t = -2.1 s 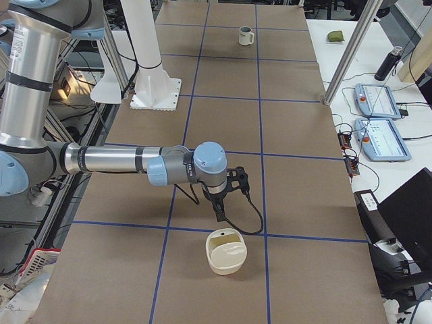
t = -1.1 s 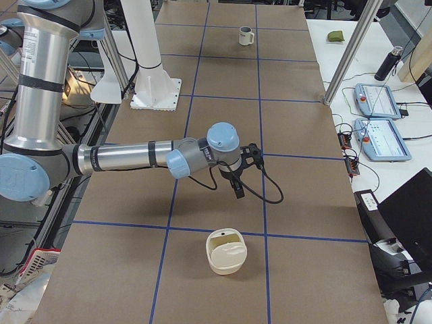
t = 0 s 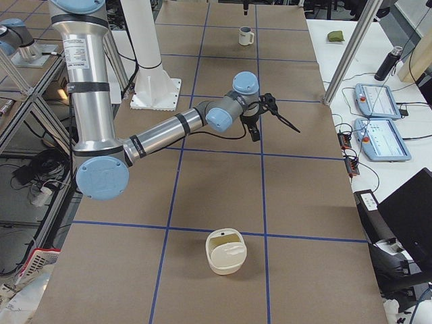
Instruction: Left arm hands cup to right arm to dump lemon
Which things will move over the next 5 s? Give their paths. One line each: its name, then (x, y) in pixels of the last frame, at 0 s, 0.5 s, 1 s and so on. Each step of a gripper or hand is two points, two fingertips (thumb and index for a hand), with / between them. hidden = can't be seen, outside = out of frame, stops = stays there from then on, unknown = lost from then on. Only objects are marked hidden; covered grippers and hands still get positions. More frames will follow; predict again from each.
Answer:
white mug: (246, 36) (246, 36) (246, 36) (246, 36) (246, 36) (246, 35) (252, 33) (262, 32) (271, 32) (268, 38) (264, 44)
robot's left gripper: (249, 15)/(248, 21) (253, 25)/(252, 32) (249, 27)/(248, 32) (245, 27)/(244, 32) (245, 31)/(245, 32) (246, 30)/(246, 30) (251, 27)/(251, 27) (259, 26)/(260, 26) (265, 27)/(265, 27) (260, 35)/(261, 35) (258, 38)/(258, 38)
robot's right gripper: (248, 122)/(255, 139) (247, 121)/(254, 137) (246, 120)/(254, 136) (246, 119)/(253, 135) (246, 119)/(253, 135) (247, 116)/(256, 132) (255, 104)/(266, 119) (271, 83)/(283, 94) (264, 67)/(275, 74) (252, 54)/(264, 58) (249, 52)/(260, 55)

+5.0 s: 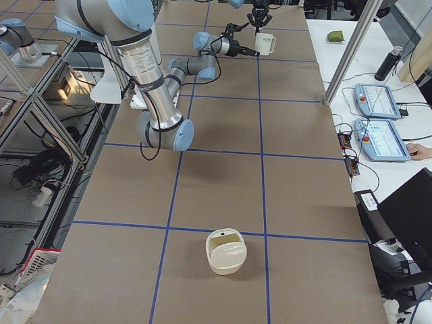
white mug: (265, 44) (262, 46) (259, 47) (256, 49) (254, 49) (254, 49) (258, 55) (261, 60) (264, 65) (265, 69) (262, 79)
human hand: (411, 158)/(405, 150) (415, 159)/(410, 152) (419, 160)/(414, 154) (423, 161)/(419, 156) stops
robot's left gripper: (258, 38)/(258, 38) (253, 41)/(253, 41) (250, 43)/(250, 43) (249, 43)/(249, 43) (248, 43)/(249, 43) (244, 42)/(250, 42) (247, 27)/(261, 27) (253, 20)/(263, 20) (256, 23)/(261, 24) (256, 21)/(255, 25) (257, 16)/(255, 20)
robot's right gripper: (249, 52)/(260, 55) (249, 52)/(259, 54) (249, 51)/(259, 54) (250, 52)/(260, 55) (250, 53)/(259, 55) (250, 54)/(259, 55) (250, 58)/(259, 59) (253, 63)/(262, 66) (259, 67)/(266, 73) (261, 73)/(267, 82) (254, 79)/(260, 91)

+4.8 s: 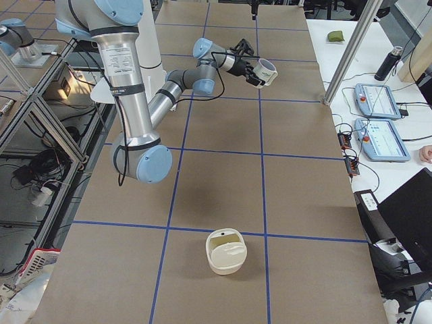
white mug: (265, 72) (255, 95) (247, 119) (241, 147) (235, 175) (229, 199) (226, 204) (225, 205) (224, 206) (229, 200) (245, 179)
human hand: (425, 161)/(420, 157) (421, 161)/(416, 157) (418, 161)/(413, 156) (417, 159)/(412, 155) (416, 158)/(411, 153) (415, 157)/(410, 152) (415, 160)/(408, 155) outside outside outside outside
robot's right gripper: (257, 75)/(263, 86) (248, 91)/(253, 105) (242, 115)/(246, 134) (236, 151)/(237, 172) (235, 175)/(231, 194) (232, 188)/(225, 200) (231, 196)/(223, 202) (231, 198)/(223, 199) (229, 201)/(223, 199) (233, 194)/(227, 196) (239, 167)/(236, 181)

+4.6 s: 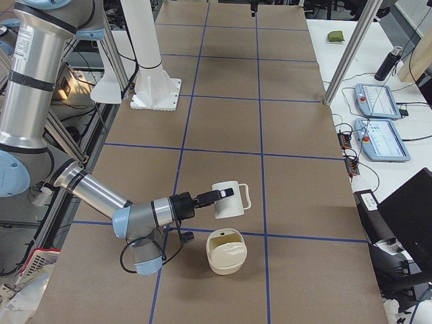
white mug: (229, 200) (247, 176) (265, 152) (276, 132) (279, 115) (279, 102) (274, 88) (269, 74) (265, 70) (263, 67) (262, 65)
robot's left gripper: (256, 15)/(254, 19) (256, 15)/(254, 19) (254, 16)/(252, 20) (254, 15)/(253, 19) (253, 25)/(252, 28) (254, 33)/(257, 36) (255, 38)/(261, 40) (257, 45)/(266, 46) (256, 49)/(266, 51) (257, 53)/(264, 55) (256, 56)/(261, 57)
robot's right gripper: (234, 192)/(228, 195) (241, 163)/(238, 179) (261, 135)/(259, 157) (269, 124)/(273, 145) (268, 114)/(278, 129) (270, 99)/(281, 109) (268, 88)/(278, 94) (264, 76)/(272, 79) (260, 73)/(268, 74) (258, 69)/(266, 70) (258, 68)/(265, 69)

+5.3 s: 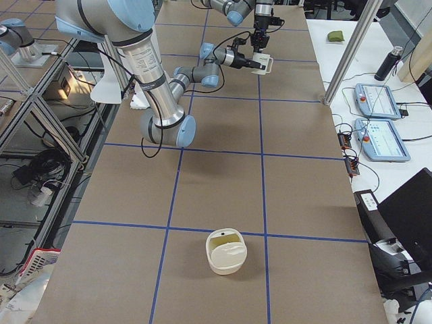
robot's left gripper: (256, 57)/(260, 58) (257, 58)/(258, 59) (257, 58)/(258, 58) (257, 59)/(257, 59) (257, 59)/(257, 59) (259, 59)/(259, 60) (260, 57)/(261, 57) (256, 48)/(257, 48) (254, 37)/(254, 37) (249, 30)/(249, 31) (247, 30)/(247, 30)
robot's right gripper: (258, 68)/(265, 69) (258, 67)/(265, 68) (257, 66)/(265, 68) (254, 64)/(262, 66) (242, 57)/(250, 59) (242, 49)/(250, 53) (257, 61)/(266, 68) (262, 86)/(271, 96) (267, 110)/(276, 122) (270, 130)/(280, 144) (279, 155)/(290, 174)

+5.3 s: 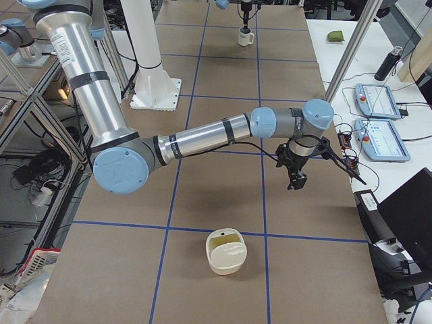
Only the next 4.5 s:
robot's left gripper: (247, 30)/(246, 31) (247, 27)/(247, 31) (251, 10)/(248, 16) outside/(243, 2) outside stops
robot's right gripper: (279, 167)/(290, 187) (276, 175)/(285, 196) (272, 179)/(281, 200) (264, 189)/(273, 210) (258, 196)/(266, 218) (253, 203)/(260, 225) (254, 210)/(259, 234) (253, 212)/(258, 237) stops

